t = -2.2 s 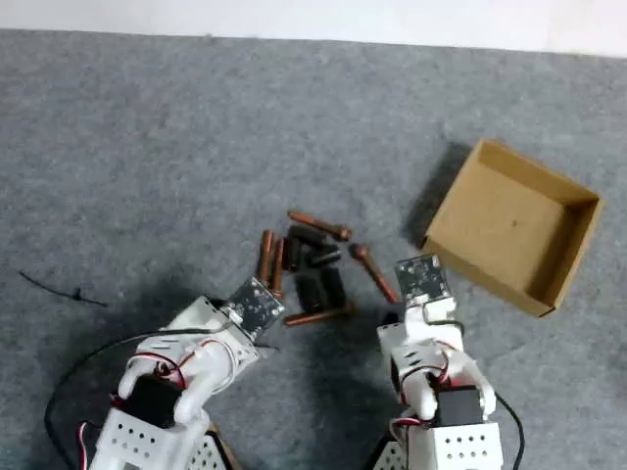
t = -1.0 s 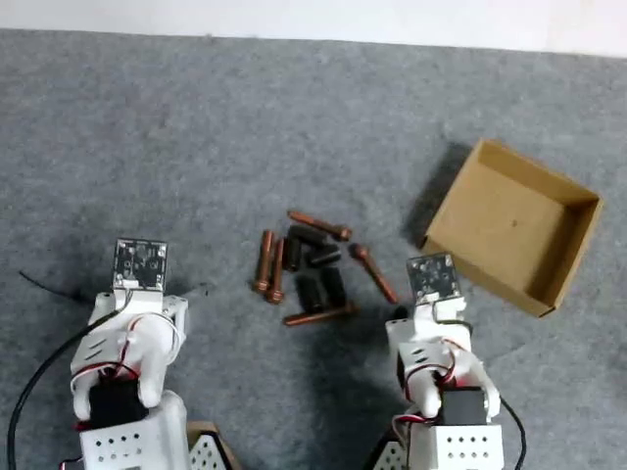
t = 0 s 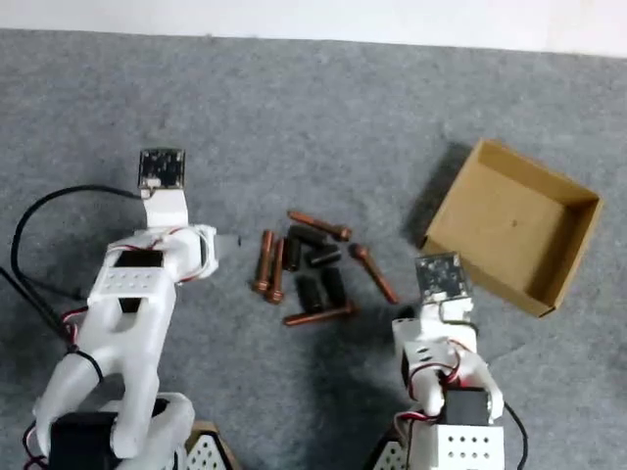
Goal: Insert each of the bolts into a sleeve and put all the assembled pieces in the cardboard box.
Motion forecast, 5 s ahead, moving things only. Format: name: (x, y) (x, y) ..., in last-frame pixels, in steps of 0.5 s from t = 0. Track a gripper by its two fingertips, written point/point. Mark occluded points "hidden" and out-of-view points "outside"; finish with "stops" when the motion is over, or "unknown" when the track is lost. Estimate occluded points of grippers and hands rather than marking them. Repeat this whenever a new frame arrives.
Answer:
black sleeve: (333, 287) (333, 287) hidden hidden hidden (333, 281) (345, 287) stops
left gripper: (240, 240)/(167, 249) (239, 234)/(166, 246) (238, 233)/(166, 246) (239, 231)/(166, 246) (239, 230)/(166, 246) (245, 235)/(171, 247) (277, 262)/(201, 256) (296, 286)/(227, 268) (285, 269)/(219, 261) (277, 260)/(218, 256) (273, 264)/(227, 255)
right gripper: (405, 309)/(412, 307) (356, 295)/(366, 291) (316, 283)/(345, 274) (319, 293)/(346, 283) (323, 289)/(344, 283) (324, 281)/(343, 275) (336, 285)/(355, 279) stops

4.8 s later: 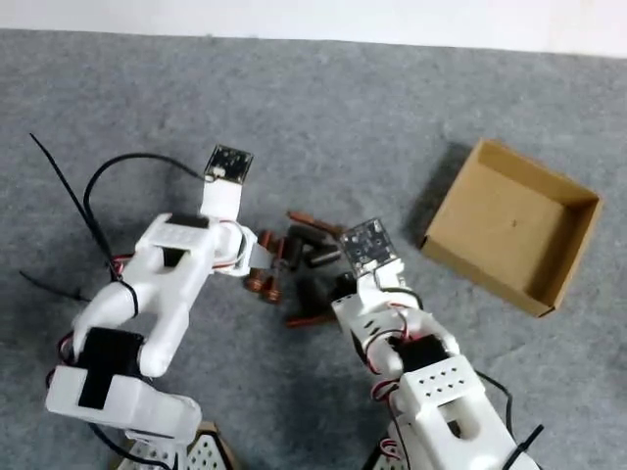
copper bolt: (260, 261) (260, 261) (244, 257) hidden hidden hidden hidden hidden (196, 245) (197, 250) (200, 252)
left gripper: (274, 262)/(224, 255) (271, 266)/(230, 256) (251, 261)/(233, 255) (187, 252)/(175, 251) (168, 247)/(160, 241) (167, 241)/(160, 232) (178, 227)/(157, 232) (189, 212)/(154, 233) (203, 213)/(161, 242) (220, 235)/(184, 265) (232, 247)/(202, 279)

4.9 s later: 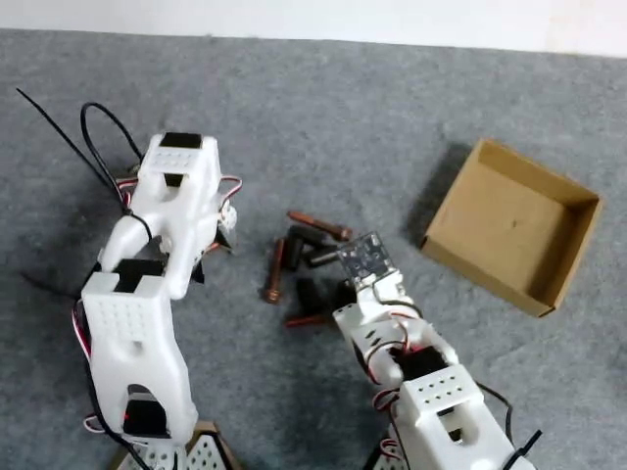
copper bolt: (199, 254) (203, 245) (200, 241) (196, 239) (194, 239) (183, 244) (175, 247) (184, 242) (187, 233) (221, 238) (238, 243)
black sleeve: (347, 293) (347, 293) (347, 293) (347, 293) (347, 293) (347, 293) (324, 304) (302, 305) hidden hidden (289, 282)
left gripper: (233, 253)/(203, 283) (225, 223)/(200, 263) (213, 224)/(200, 260) (196, 231)/(194, 258) (185, 234)/(187, 257) (170, 236)/(169, 252) (160, 236)/(158, 251) (173, 227)/(169, 241) (180, 214)/(172, 228) (218, 218)/(210, 233) (233, 222)/(224, 236)
right gripper: (338, 292)/(356, 285) (338, 292)/(356, 285) (338, 292)/(356, 285) (338, 292)/(356, 285) (338, 292)/(356, 285) (338, 292)/(356, 285) (315, 304)/(332, 295) (292, 306)/(308, 297) (277, 308)/(293, 297) (277, 307)/(293, 296) (279, 290)/(295, 279)

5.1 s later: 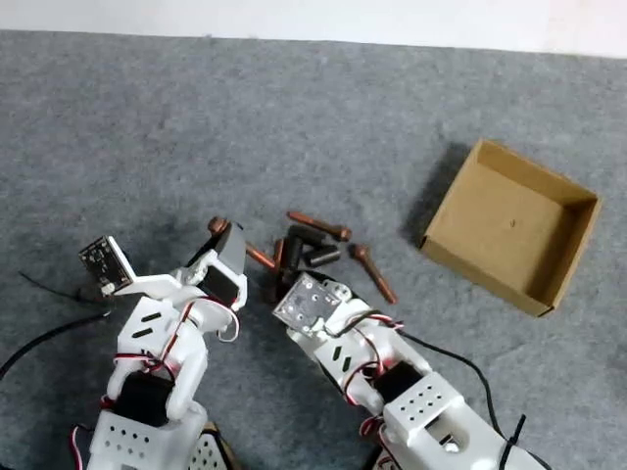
copper bolt: (241, 244) (241, 244) (241, 244) (243, 242) (246, 241) (247, 245) (258, 252) (266, 257) (283, 265) (305, 262) (408, 221)
black sleeve: (289, 282) (290, 278) (291, 275) (291, 274) (291, 273) (291, 272) (290, 272) (289, 271) (290, 270) (306, 263) (407, 224)
left gripper: (236, 223)/(227, 237) (236, 223)/(227, 237) (236, 223)/(227, 237) (239, 222)/(230, 236) (242, 221)/(233, 234) (244, 225)/(234, 237) (259, 237)/(247, 246) (276, 244)/(255, 251) (324, 255)/(269, 260) (260, 207)/(215, 235) (237, 199)/(200, 227)
right gripper: (279, 287)/(295, 275) (280, 283)/(295, 270) (282, 280)/(297, 268) (282, 279)/(297, 267) (282, 278)/(297, 265) (282, 277)/(297, 263) (282, 277)/(297, 263) (282, 277)/(296, 264) (284, 277)/(298, 264) (299, 269)/(316, 256) (398, 226)/(417, 222)

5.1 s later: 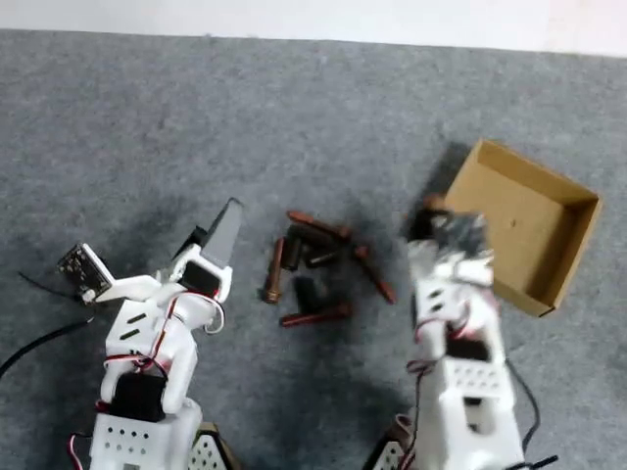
copper bolt: (433, 211) (508, 181) (508, 197) (507, 212) (506, 218) stops
black sleeve: (431, 214) (508, 182) (508, 194) (508, 207) stops
left gripper: (236, 200)/(200, 227) (192, 231)/(184, 229) (192, 230)/(184, 227) (191, 229)/(183, 226) (187, 228)/(179, 225) (180, 228)/(171, 225) (173, 227)/(164, 225) stops
right gripper: (421, 216)/(441, 213) (499, 193)/(519, 194) (442, 213)/(465, 211) (384, 234)/(411, 227) (347, 250)/(374, 242) (323, 265)/(350, 256) (299, 279)/(326, 269) (296, 284)/(325, 273) (293, 290)/(324, 278) (287, 294)/(318, 280) (284, 297)/(312, 282)

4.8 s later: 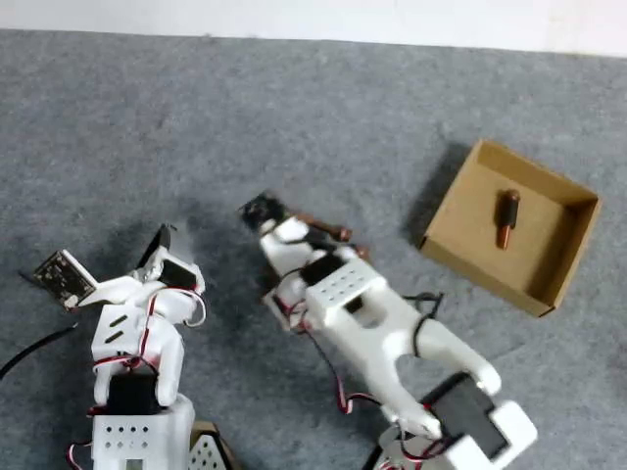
black sleeve: hidden hidden hidden hidden hidden (311, 258) (340, 258) (354, 254) stops
left gripper: (173, 227)/(164, 225) (173, 227)/(164, 225) (173, 227)/(164, 225) (173, 227)/(164, 225) (171, 227)/(161, 225) (171, 229)/(162, 228) (215, 235)/(208, 236) (237, 231)/(230, 232) (246, 216)/(237, 215) (276, 265)/(265, 263) (276, 266)/(265, 263)
right gripper: (282, 297)/(310, 280) (286, 299)/(315, 285) (290, 299)/(316, 287) (295, 293)/(315, 285) (296, 279)/(315, 272) (302, 261)/(321, 254) (331, 261)/(350, 255) (344, 258)/(364, 252) stops

